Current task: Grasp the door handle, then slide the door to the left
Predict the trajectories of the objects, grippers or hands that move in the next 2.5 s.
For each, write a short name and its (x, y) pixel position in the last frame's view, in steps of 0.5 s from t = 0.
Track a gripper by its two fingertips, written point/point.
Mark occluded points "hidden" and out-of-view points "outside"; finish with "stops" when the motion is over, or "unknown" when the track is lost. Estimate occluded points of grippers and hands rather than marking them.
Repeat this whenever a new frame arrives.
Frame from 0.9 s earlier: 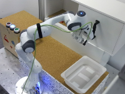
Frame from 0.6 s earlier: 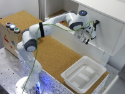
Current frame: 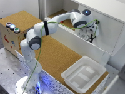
gripper: (93, 36)/(87, 32) (96, 35)/(89, 31) (96, 35)/(90, 31) (97, 34)/(91, 31) (94, 33)/(93, 31) (94, 32)/(92, 31)

